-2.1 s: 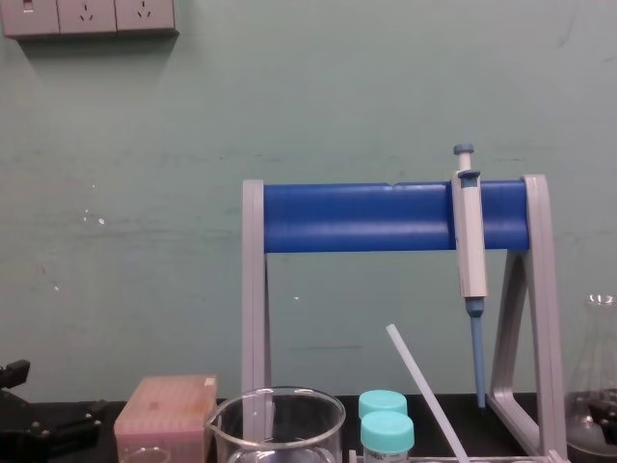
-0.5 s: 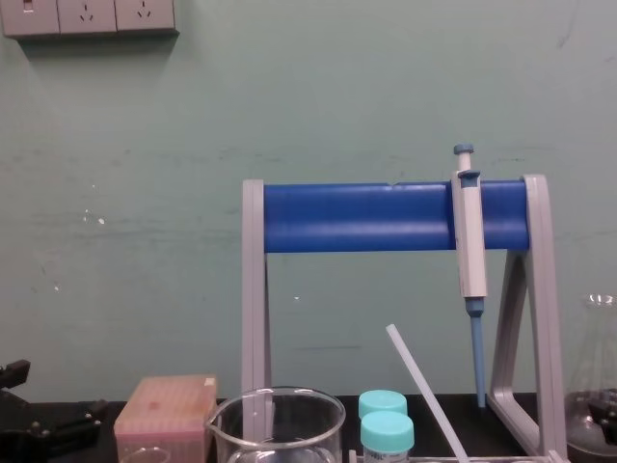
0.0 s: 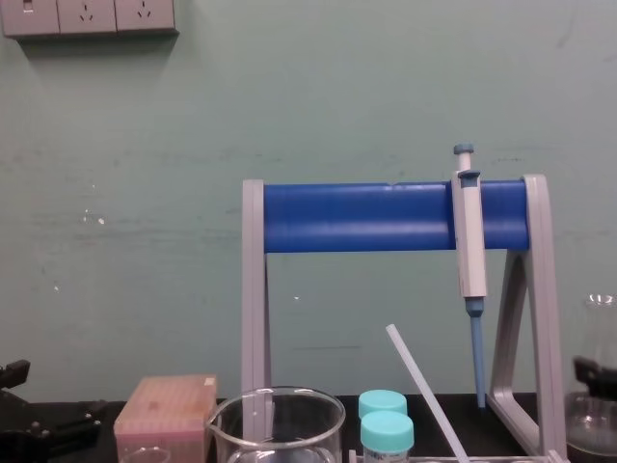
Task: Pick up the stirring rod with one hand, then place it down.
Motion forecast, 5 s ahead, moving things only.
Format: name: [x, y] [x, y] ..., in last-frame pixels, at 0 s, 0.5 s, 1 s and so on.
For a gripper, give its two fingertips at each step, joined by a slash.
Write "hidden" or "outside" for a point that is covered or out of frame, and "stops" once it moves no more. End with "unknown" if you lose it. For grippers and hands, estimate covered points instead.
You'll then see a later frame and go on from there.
white stirring rod: [460, 455] [460, 455] [460, 455] [460, 455] [460, 455] [460, 455] [461, 455] [462, 435] [482, 389] [507, 275] [519, 155]
right gripper: [577, 369]/[615, 353] [471, 338]/[535, 319] [404, 375]/[461, 348] [381, 389]/[437, 360] [372, 391]/[426, 362] [378, 386]/[416, 365] [392, 380]/[407, 371] [405, 355]/[411, 351] [435, 305]/[441, 302] [477, 189]/[484, 188] [503, 66]/[510, 68]

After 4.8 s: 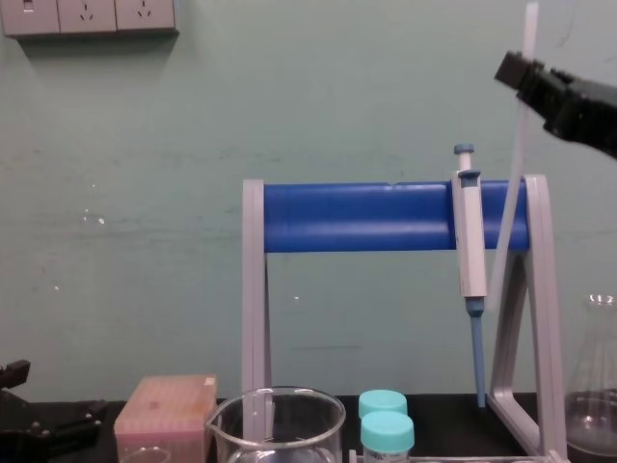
white stirring rod: [517, 156] [522, 152] [524, 155] [522, 159] [519, 163] [518, 167] [518, 171] [510, 237] [499, 312] [488, 358] [478, 397]
right gripper: [502, 67]/[509, 68] [504, 64]/[511, 66] [505, 68]/[512, 70] [503, 73]/[509, 75] [499, 77]/[506, 79] [498, 80]/[505, 82] [497, 84]/[504, 86] [484, 153]/[491, 153] [469, 227]/[475, 225] [454, 273]/[461, 271] [440, 313]/[447, 310]

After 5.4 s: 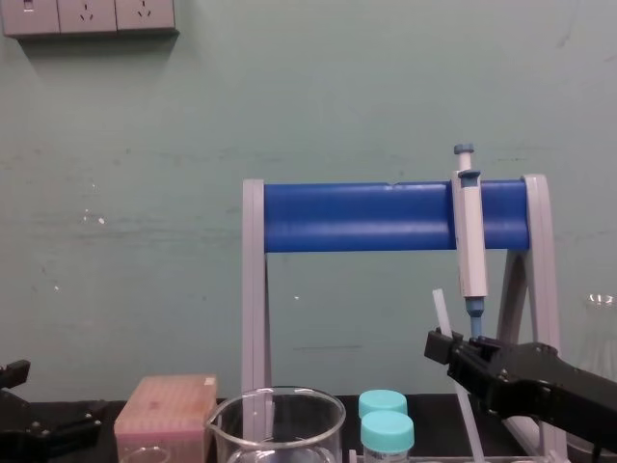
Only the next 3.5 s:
white stirring rod: [470, 429] [470, 433] [468, 436] [463, 442] [461, 452] stops
right gripper: [429, 345]/[436, 341] [427, 350]/[434, 346] [424, 353]/[434, 348] [413, 355]/[440, 341] [446, 338]/[499, 320] [598, 331]/[615, 315] outside outside

